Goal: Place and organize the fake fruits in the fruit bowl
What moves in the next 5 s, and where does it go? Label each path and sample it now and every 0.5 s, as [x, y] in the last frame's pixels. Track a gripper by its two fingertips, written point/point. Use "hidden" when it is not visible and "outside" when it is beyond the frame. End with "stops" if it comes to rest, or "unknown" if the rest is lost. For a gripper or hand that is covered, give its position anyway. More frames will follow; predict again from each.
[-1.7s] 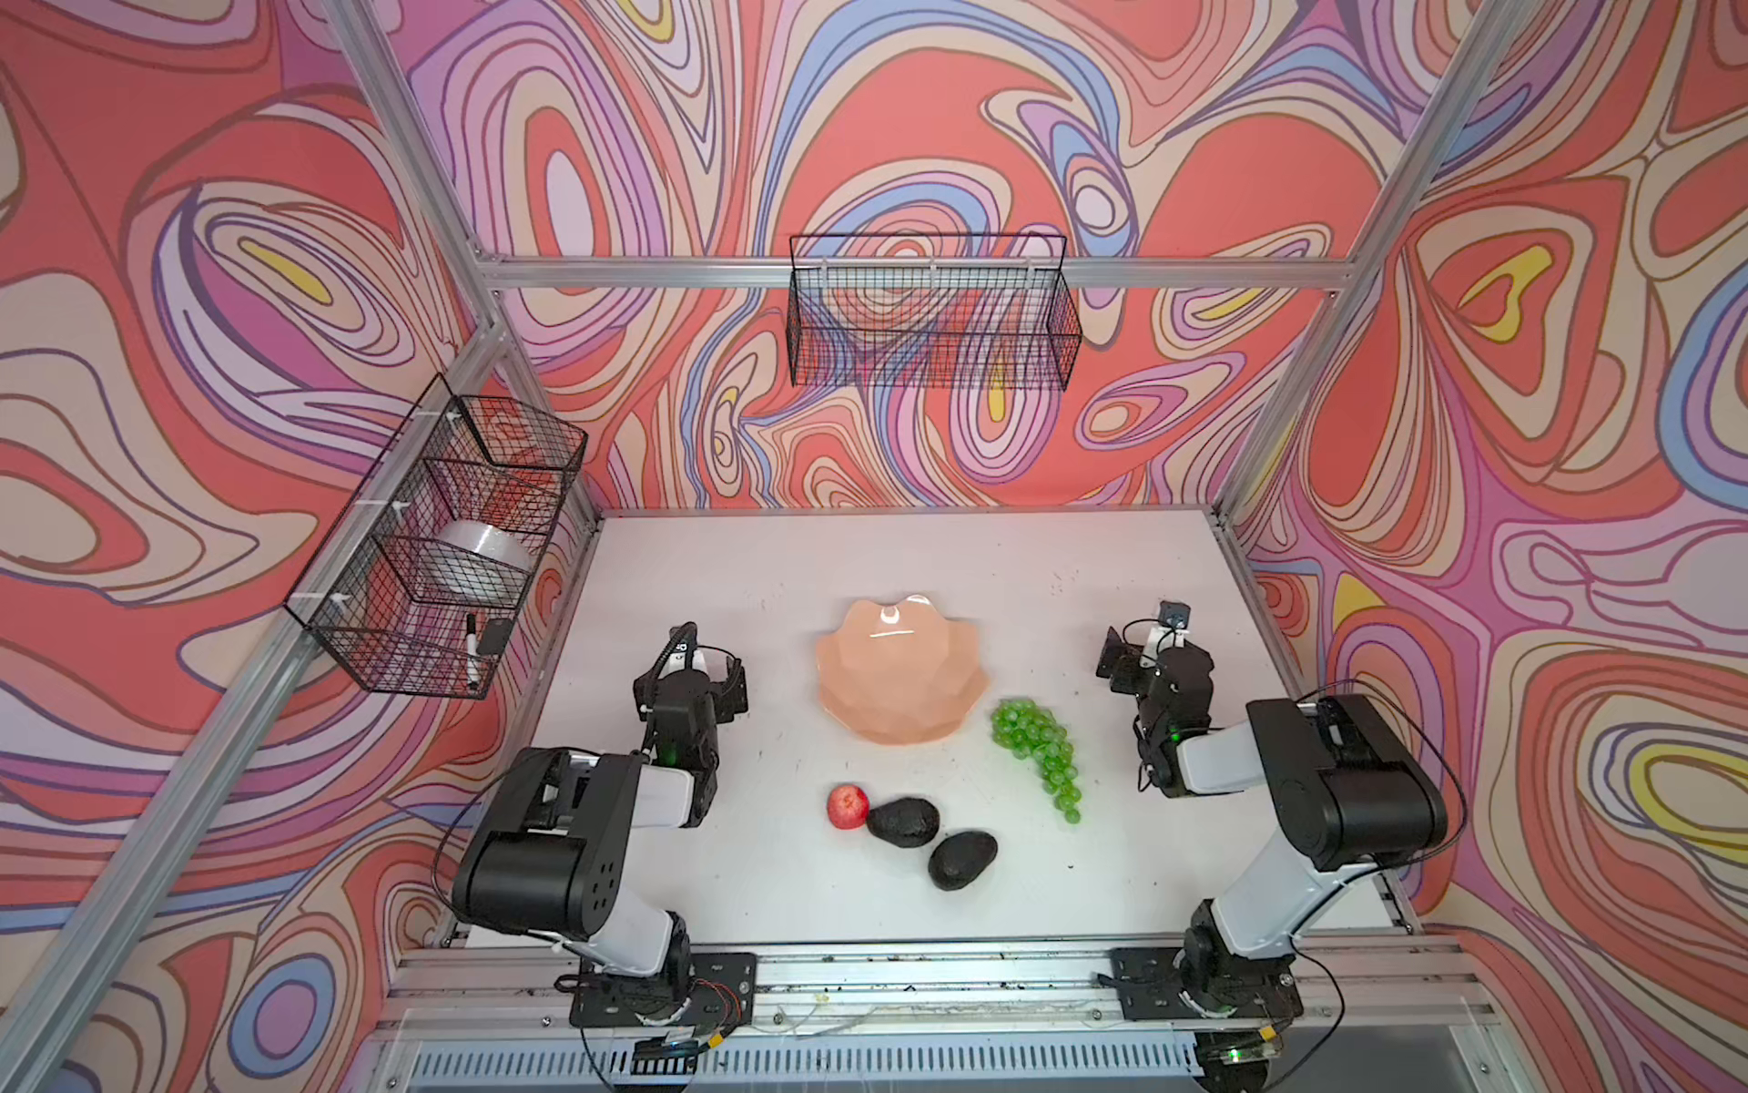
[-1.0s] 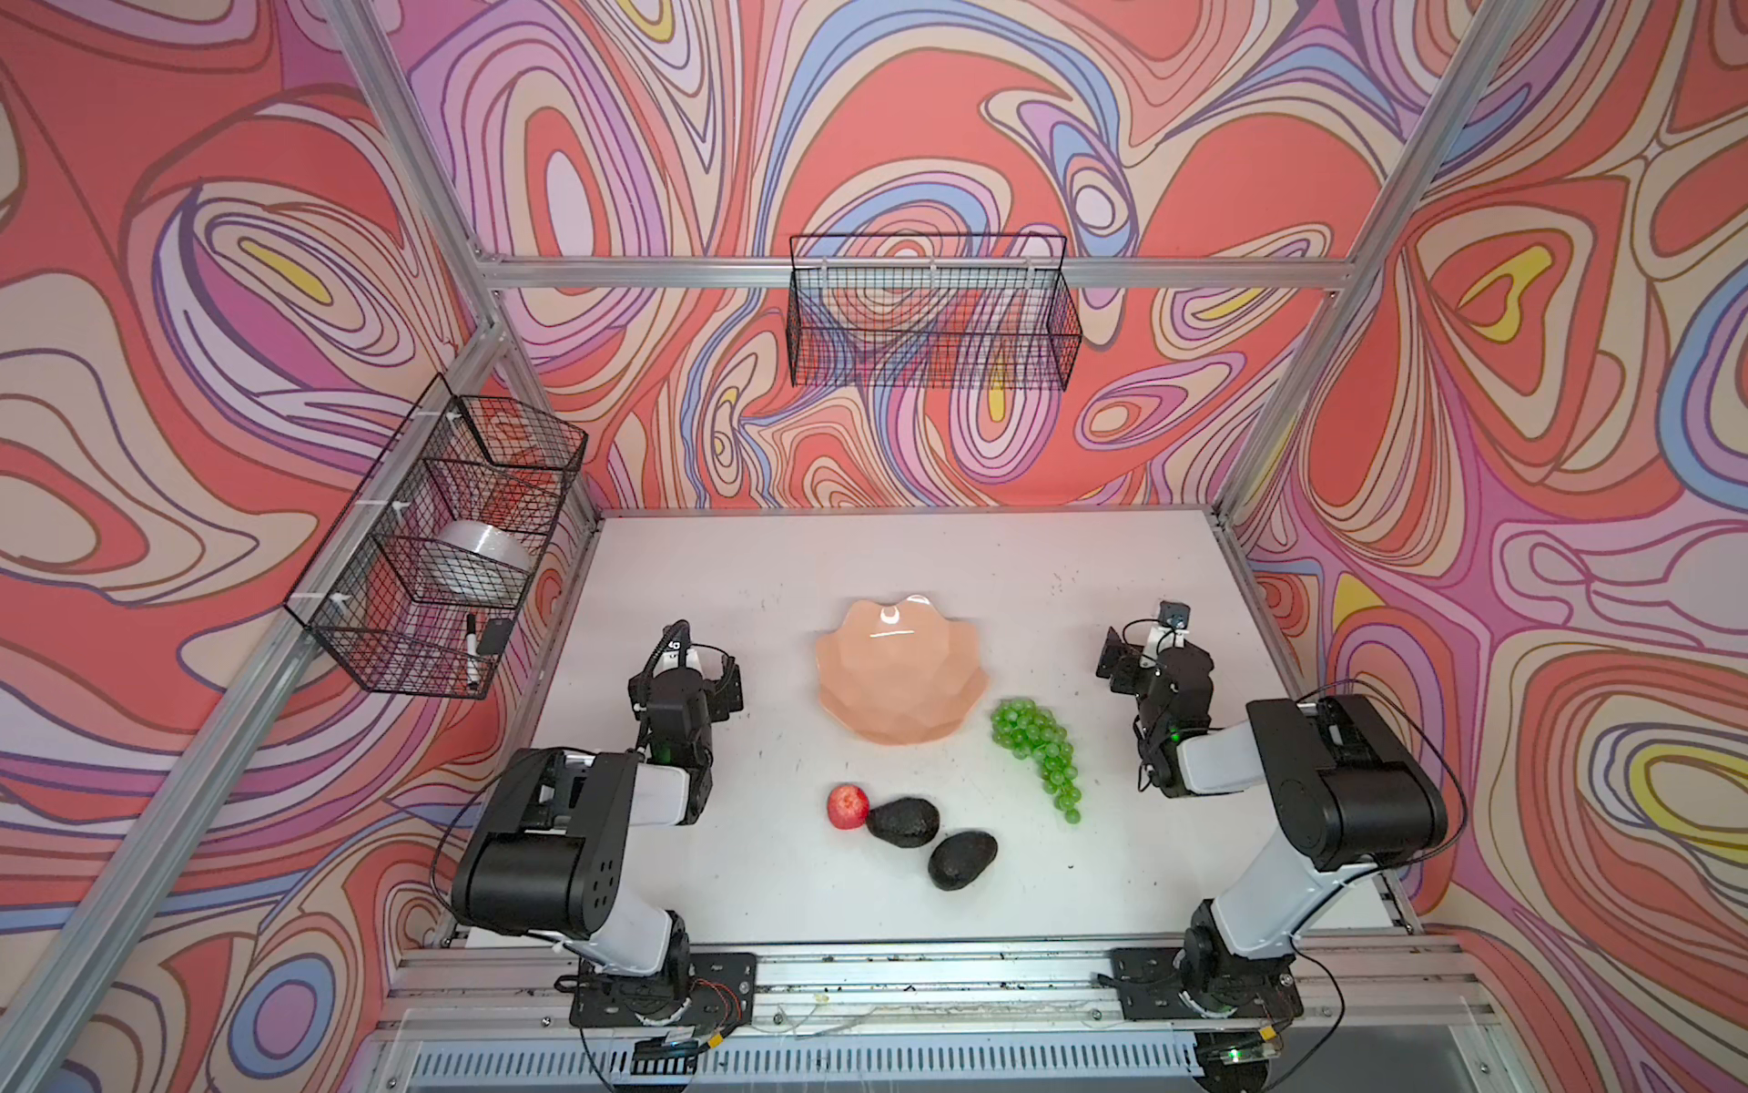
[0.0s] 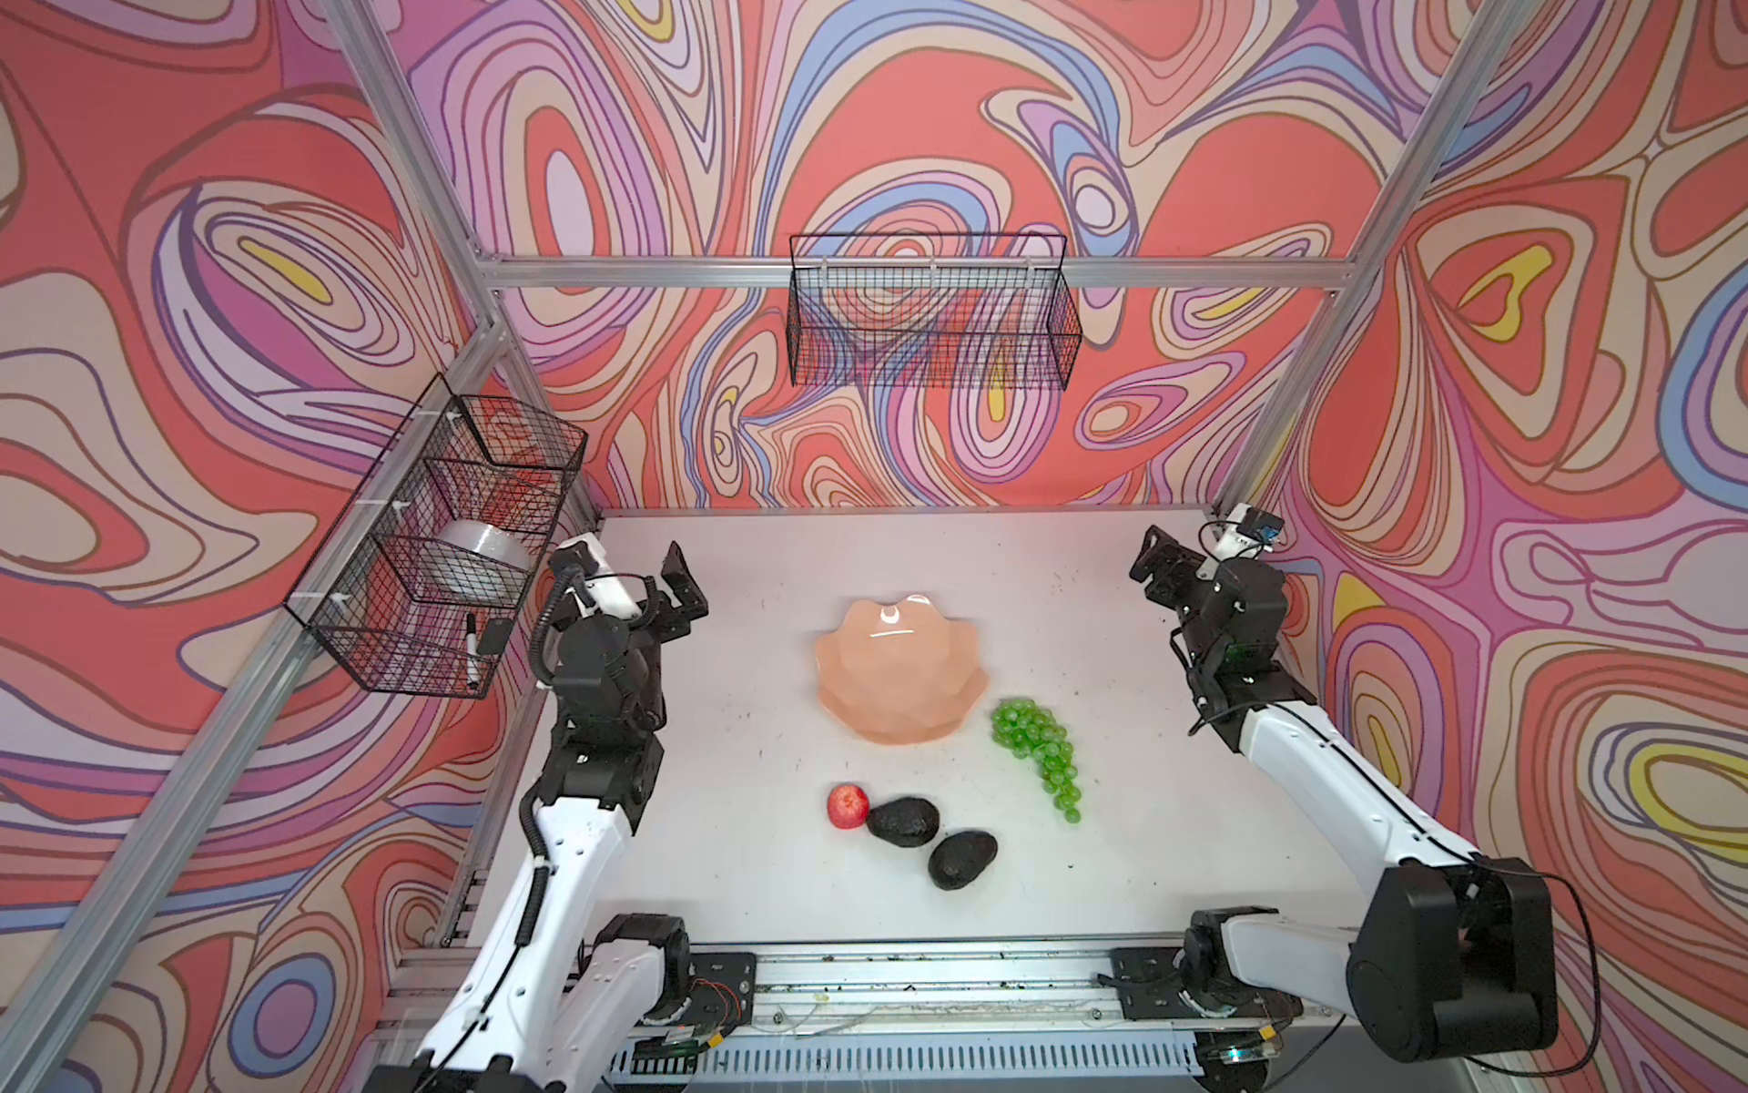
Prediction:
dark avocado: [961, 858] [961, 858] [961, 858] [961, 858] [965, 860] [970, 863] hidden hidden hidden [899, 667] [899, 667]
robot's left gripper: [599, 574]/[677, 548] [616, 636]/[689, 608] [619, 640]/[695, 614] [624, 645]/[699, 620] [624, 645]/[699, 620] [624, 648]/[699, 623] [625, 651]/[700, 626] [622, 655]/[697, 629] [620, 655]/[695, 629] [619, 659]/[694, 632] [694, 721]/[752, 696]
robot's right gripper: [1149, 532]/[1210, 557] [1103, 620]/[1161, 640] [1002, 760]/[1060, 767] [940, 848]/[1004, 855] [930, 842]/[988, 856] [966, 836]/[1004, 844] [963, 678]/[1002, 683] [882, 640]/[916, 634] [879, 660]/[911, 653] [871, 668]/[916, 658] [901, 601]/[964, 598]

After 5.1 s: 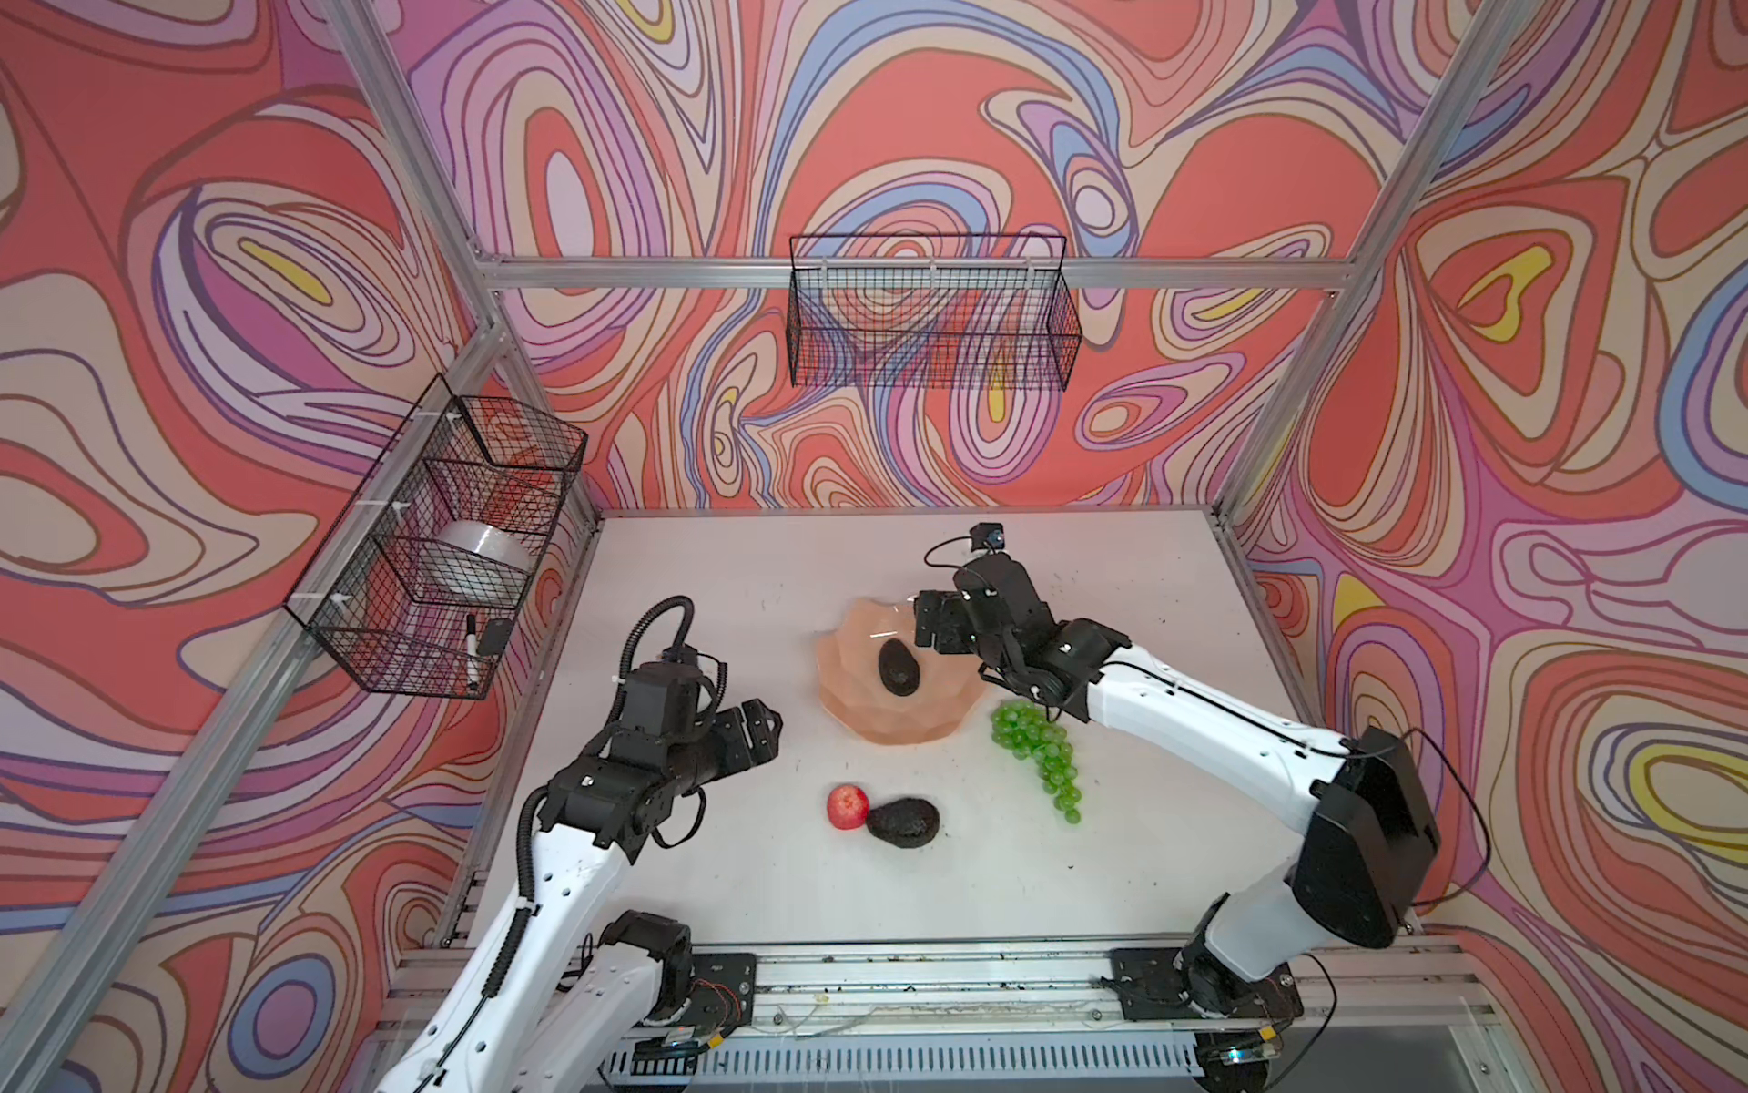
red apple: [847, 806] [847, 806] [847, 806] [847, 806] hidden hidden hidden [874, 694] stops
robot's left gripper: [719, 741]/[777, 720] [770, 790]/[832, 780] [809, 799]/[872, 794] [817, 807]/[867, 804] [810, 791]/[845, 789] [837, 685]/[871, 685] [853, 690]/[885, 692] [860, 693]/[896, 694] [854, 675]/[906, 674] [711, 632]/[788, 621] [654, 656]/[736, 638]
robot's right gripper: [916, 603]/[981, 602] [963, 638]/[1029, 642] [975, 644]/[1041, 649] [979, 647]/[1045, 653] [979, 648]/[1045, 654] [978, 647]/[1044, 654] [989, 651]/[1055, 659] [990, 659]/[1056, 667] [982, 674]/[1046, 674] [891, 809]/[940, 770] [879, 844]/[922, 802]

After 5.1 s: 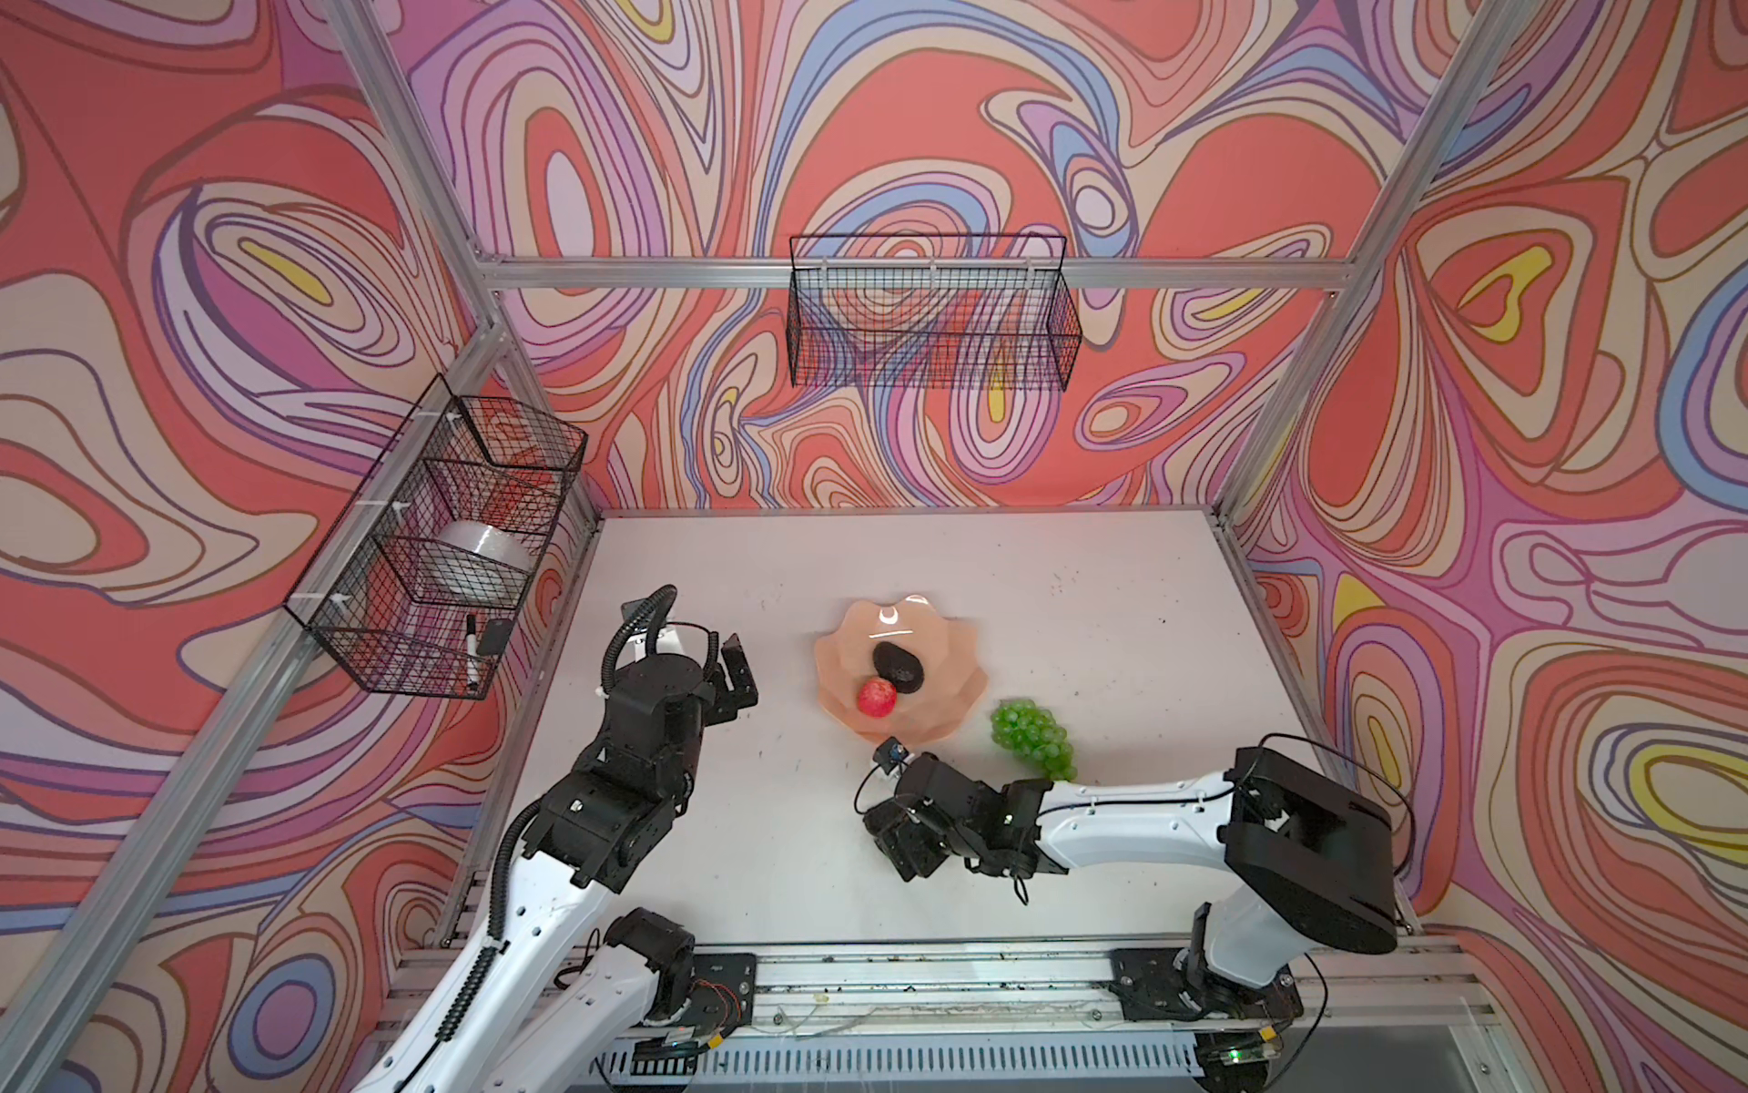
dark avocado: [901, 820] [897, 806] [915, 689] hidden hidden [926, 680] stops
robot's left gripper: [652, 656]/[734, 639] [639, 661]/[723, 643] [623, 664]/[710, 646] stops
robot's right gripper: [878, 843]/[918, 804] [882, 830]/[912, 803] [900, 689]/[939, 675] [918, 657]/[955, 653] [915, 659]/[951, 656] [910, 656]/[953, 654] [939, 649]/[988, 647] [999, 711]/[1053, 707] [1009, 710]/[1059, 710] [1009, 715]/[1054, 717] [1020, 713]/[1042, 715]

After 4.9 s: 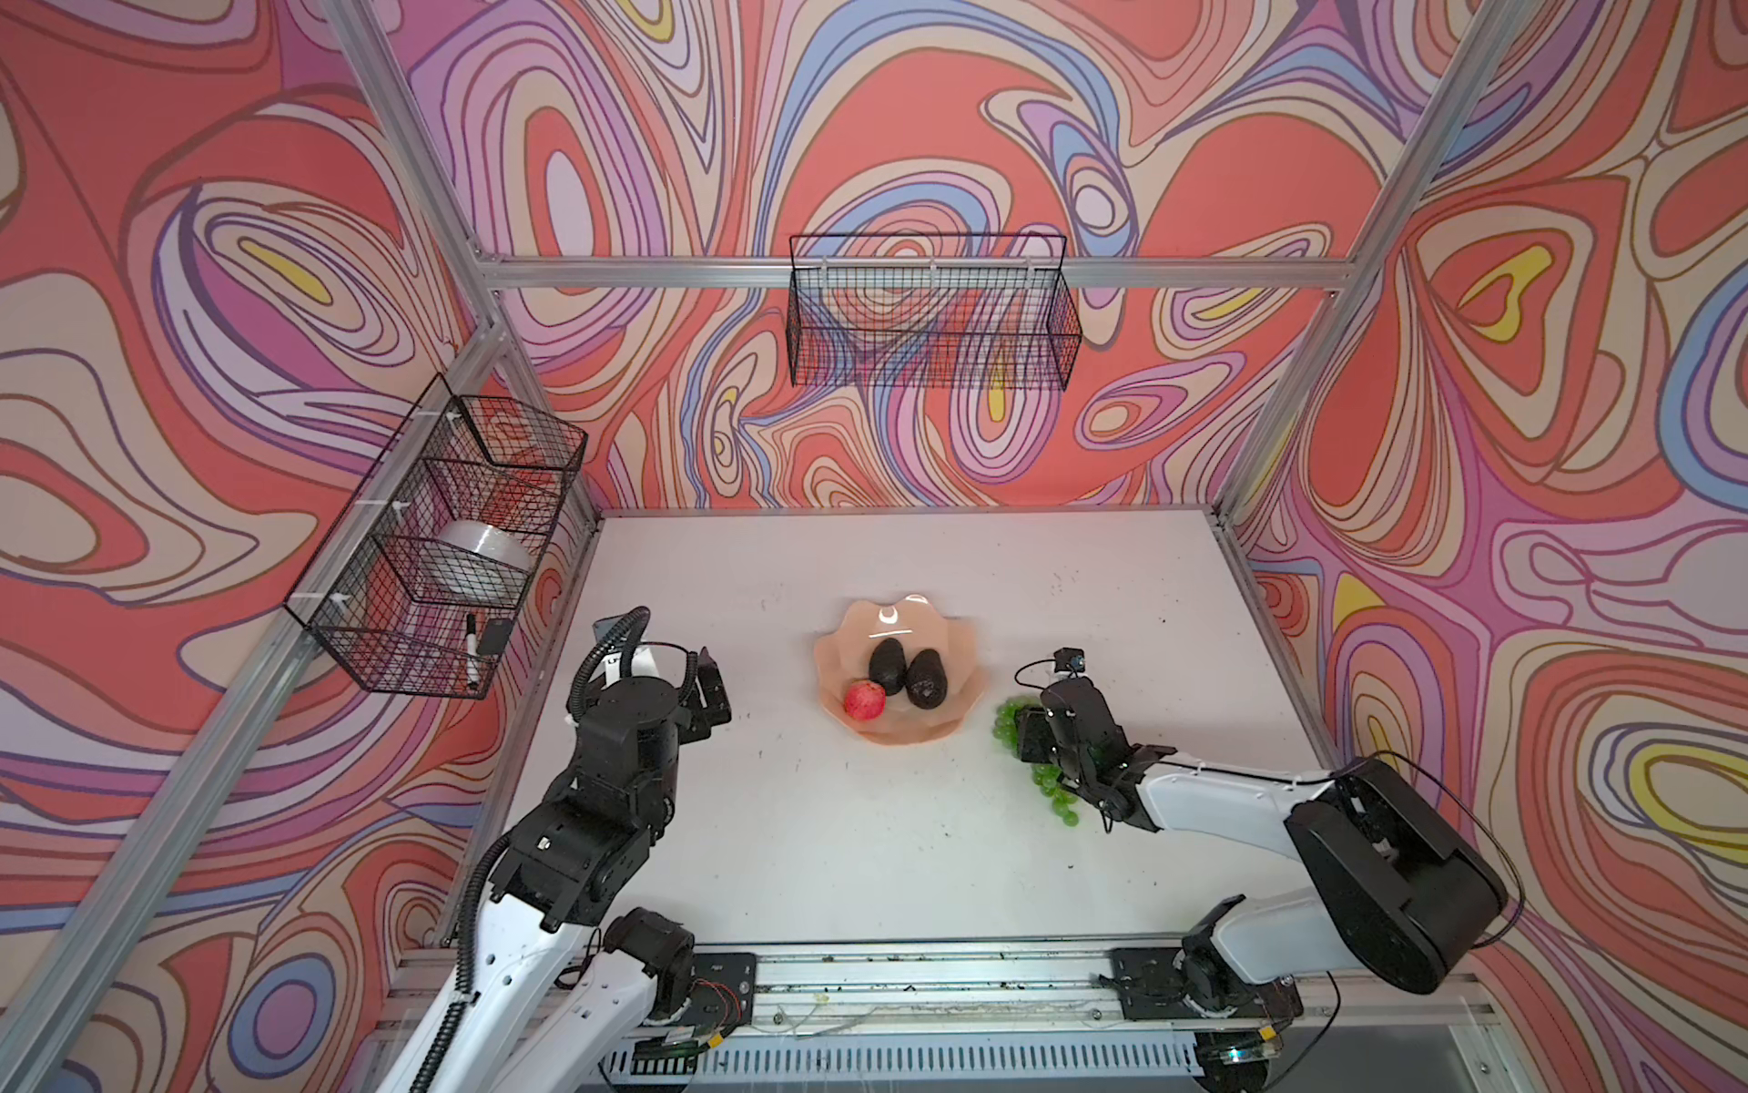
bunch of green grapes: [1038, 754] [1036, 754] [1035, 754] [1035, 750] [1031, 743] [1026, 695] [977, 644] [912, 659] [897, 673] stops
robot's left gripper: [617, 671]/[704, 653] [617, 671]/[704, 653] [617, 671]/[704, 652] [617, 672]/[704, 652] [617, 672]/[704, 652] [617, 672]/[704, 652] [617, 672]/[704, 652] [616, 672]/[703, 652] [614, 672]/[701, 652] [614, 672]/[701, 652] [653, 669]/[733, 649]
robot's right gripper: [1017, 714]/[1042, 716] [1028, 674]/[1044, 676] [1012, 724]/[1062, 727] [1016, 730]/[1045, 733] [1028, 721]/[1038, 723] [1034, 676]/[1041, 677] [989, 617]/[996, 617] [902, 639]/[908, 638] [889, 654]/[901, 652] [870, 648]/[914, 641] [982, 583]/[1040, 577]

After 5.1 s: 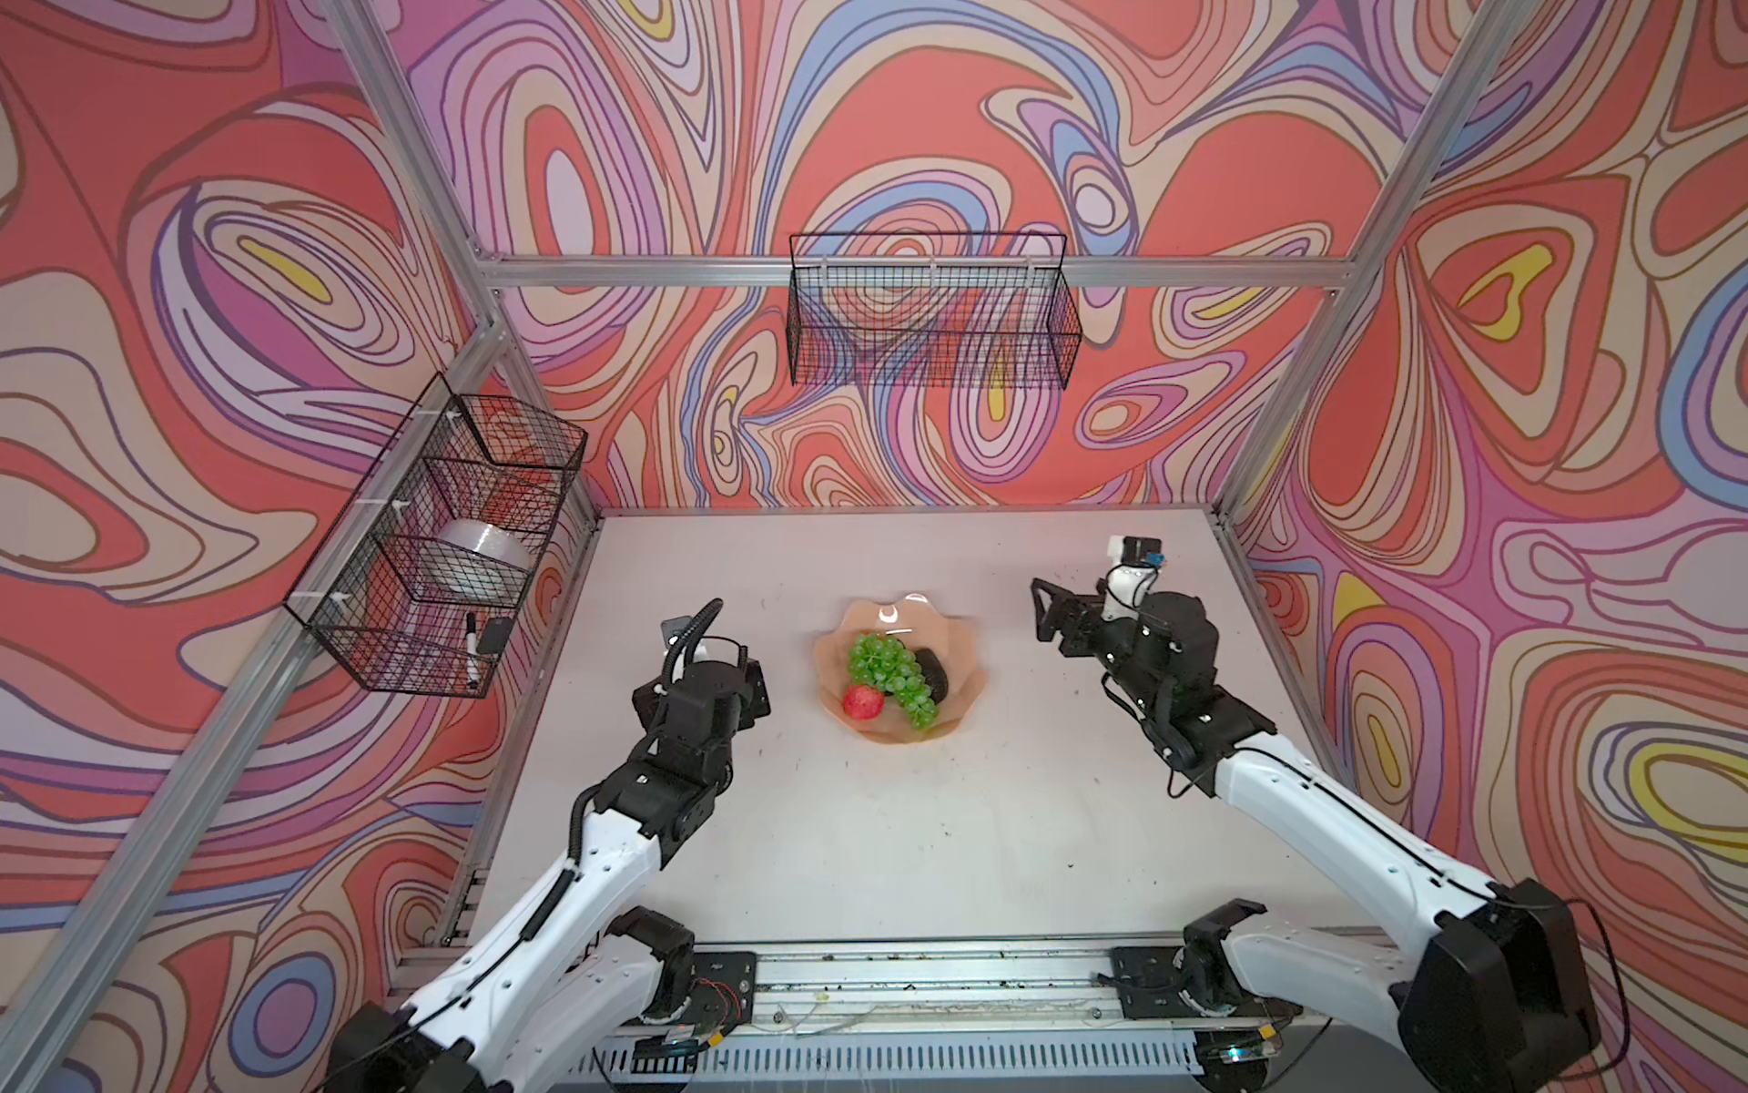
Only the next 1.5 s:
robot's right gripper: [1034, 584]/[1095, 585] [1127, 649]/[1192, 664] [1114, 652]/[1176, 661] [1120, 632]/[1183, 643]

